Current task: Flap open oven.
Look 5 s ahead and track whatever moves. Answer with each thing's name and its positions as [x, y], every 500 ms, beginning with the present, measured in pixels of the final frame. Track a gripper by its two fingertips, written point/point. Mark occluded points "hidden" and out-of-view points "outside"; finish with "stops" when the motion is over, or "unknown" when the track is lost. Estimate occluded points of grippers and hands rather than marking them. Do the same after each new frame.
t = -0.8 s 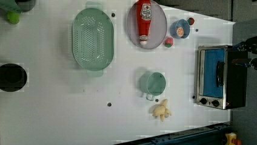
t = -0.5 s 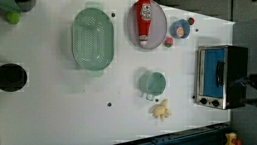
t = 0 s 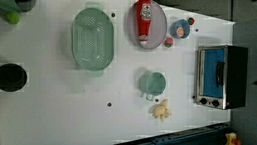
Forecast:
blue oven door with black handle: [214, 73] [214, 73] [214, 73] [214, 73] [214, 73] [214, 73] [214, 73] [212, 73] [205, 73] [196, 72] [192, 72]
black robot gripper: outside [239, 89]/[241, 93] [243, 81]/[244, 84] [239, 77]/[239, 79] [230, 76]/[230, 78] [225, 76]/[225, 78] [221, 76]/[221, 78] [216, 75]/[216, 77] [203, 73]/[203, 75] [190, 72]/[190, 74] [185, 70]/[185, 72]

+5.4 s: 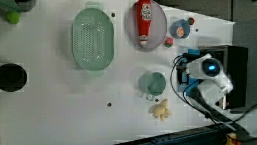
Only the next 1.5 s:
black robot gripper: [183, 68]/[183, 70] [193, 64]/[194, 66] [211, 72]/[211, 74] [231, 79]/[231, 82]

